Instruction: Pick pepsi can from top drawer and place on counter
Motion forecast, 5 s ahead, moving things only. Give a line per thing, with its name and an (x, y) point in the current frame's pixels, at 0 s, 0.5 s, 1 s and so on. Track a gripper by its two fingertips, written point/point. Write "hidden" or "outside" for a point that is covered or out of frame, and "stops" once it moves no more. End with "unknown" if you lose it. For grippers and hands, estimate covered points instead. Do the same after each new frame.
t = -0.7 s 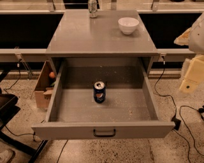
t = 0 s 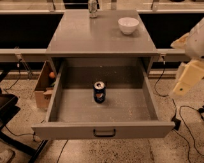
blue pepsi can: (99, 92) (99, 92) (99, 92) (99, 92) (99, 92) (99, 92) (98, 93) (95, 93) (92, 94) (86, 96) (86, 91)
robot gripper with yellow fingers: (172, 96)/(171, 46) (148, 101)/(152, 58) (135, 101)/(142, 62) (131, 100)/(138, 62) (124, 103)/(132, 66) (111, 102)/(120, 72) (102, 101)/(111, 77) (95, 99)/(102, 81) (87, 98)/(94, 85) (82, 100)/(88, 88) (83, 95)/(89, 83)

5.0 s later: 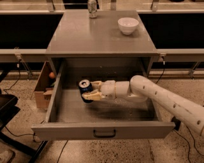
blue pepsi can: (86, 91) (93, 67) (92, 44) (87, 20) (83, 18) (79, 27) (75, 35) (75, 35) (74, 35) stops
robot gripper with yellow fingers: (83, 95)/(89, 83) (89, 71)/(95, 58) (87, 46)/(94, 35) (81, 21)/(88, 11) (77, 19)/(85, 10) (73, 27)/(81, 19) (70, 36)/(78, 29) (70, 38)/(78, 31) (69, 38)/(77, 31) (69, 40)/(78, 31) (67, 43)/(81, 29)

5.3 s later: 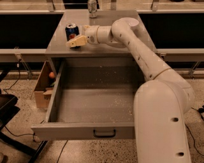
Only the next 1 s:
robot gripper with yellow fingers: (67, 44)/(83, 26) (71, 41)/(89, 20) (79, 41)/(94, 14)

